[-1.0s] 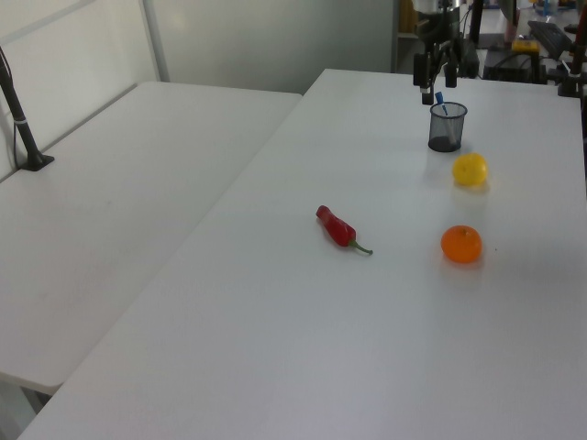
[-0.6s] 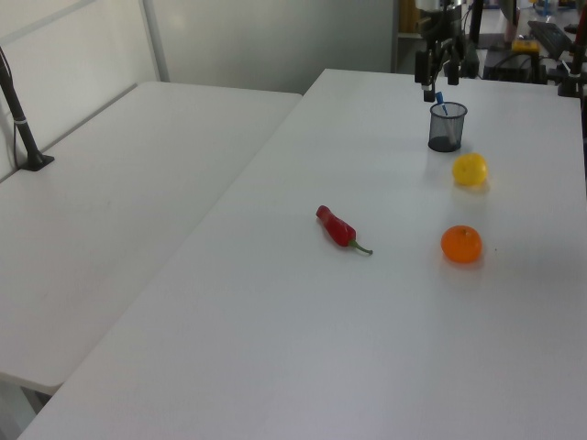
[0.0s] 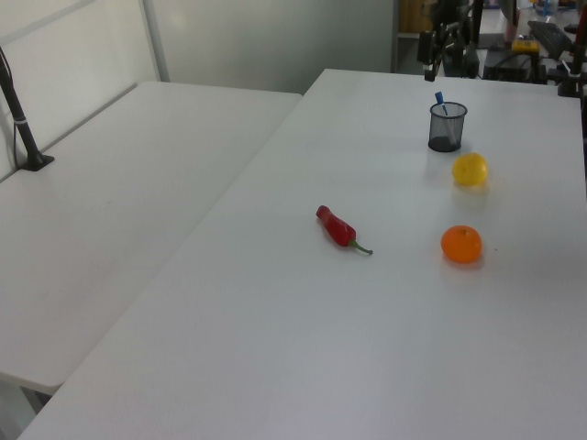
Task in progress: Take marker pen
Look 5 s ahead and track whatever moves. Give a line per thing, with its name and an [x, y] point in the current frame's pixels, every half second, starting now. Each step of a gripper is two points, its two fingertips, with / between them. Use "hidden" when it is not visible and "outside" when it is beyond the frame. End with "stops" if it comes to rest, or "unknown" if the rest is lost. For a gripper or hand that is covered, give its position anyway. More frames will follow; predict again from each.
blue-capped marker pen: [446, 118] [446, 118] [446, 118] [446, 118] [446, 118] [449, 117] [442, 96] [433, 60] [428, 79] [429, 106] [426, 157]
gripper: [455, 69]/[430, 81] [455, 60]/[429, 71] [459, 63]/[432, 71] [454, 76]/[429, 85] [449, 95]/[429, 103] [440, 101]/[435, 103] [433, 76]/[428, 77] [427, 38]/[422, 39] [417, 56]/[412, 57] [413, 84]/[408, 86] [404, 138]/[400, 141]

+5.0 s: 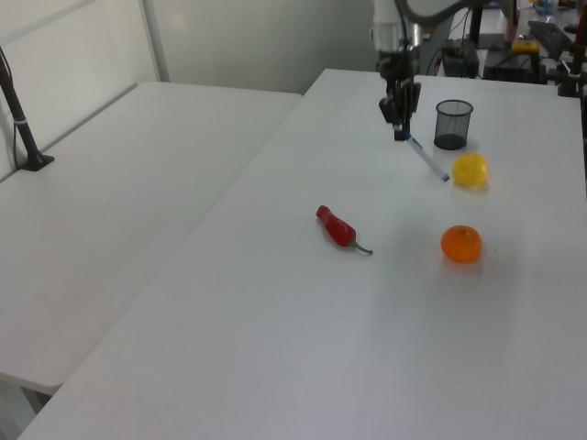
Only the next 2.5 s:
blue-capped marker pen: [426, 157] [428, 195] [433, 212] [428, 222] [426, 223] [425, 226]
gripper: [404, 138]/[400, 141] [403, 184]/[401, 188] [408, 204]/[406, 209] [406, 201]/[401, 213] [404, 188]/[395, 212] [404, 142]/[388, 164]

